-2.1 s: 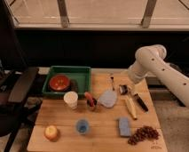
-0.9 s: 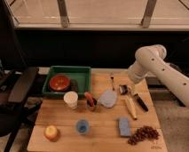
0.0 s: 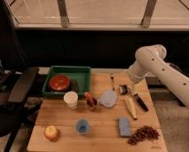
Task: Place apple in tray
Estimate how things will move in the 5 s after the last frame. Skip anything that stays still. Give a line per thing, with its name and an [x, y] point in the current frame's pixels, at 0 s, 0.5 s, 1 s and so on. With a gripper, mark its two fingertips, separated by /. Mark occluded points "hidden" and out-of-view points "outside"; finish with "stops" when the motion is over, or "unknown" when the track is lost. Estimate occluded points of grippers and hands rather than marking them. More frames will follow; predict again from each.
robot's right gripper: [132, 94]/[120, 77] [125, 93]/[111, 78] [106, 94]/[91, 80] [97, 101]/[78, 88] [95, 102]/[76, 90] [79, 107]/[58, 98] [70, 117]/[47, 110] [68, 122]/[45, 115] [64, 124]/[41, 118] [61, 130]/[39, 124] [57, 137]/[40, 132]

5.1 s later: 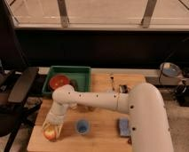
red-yellow apple: [51, 133] [60, 120] [69, 108] [72, 100] [76, 91] [78, 84] [80, 78] [78, 78] [78, 78] [79, 78] [80, 80]
robot's right gripper: [56, 137]/[42, 133] [54, 131]/[52, 130] [68, 111]/[67, 110] [74, 95]/[72, 94] [74, 94]/[73, 94] [80, 84]/[78, 83] [80, 80]/[79, 79] [78, 79]/[77, 79] [78, 80]/[77, 79] [81, 82]/[76, 79] [86, 87]/[75, 75]

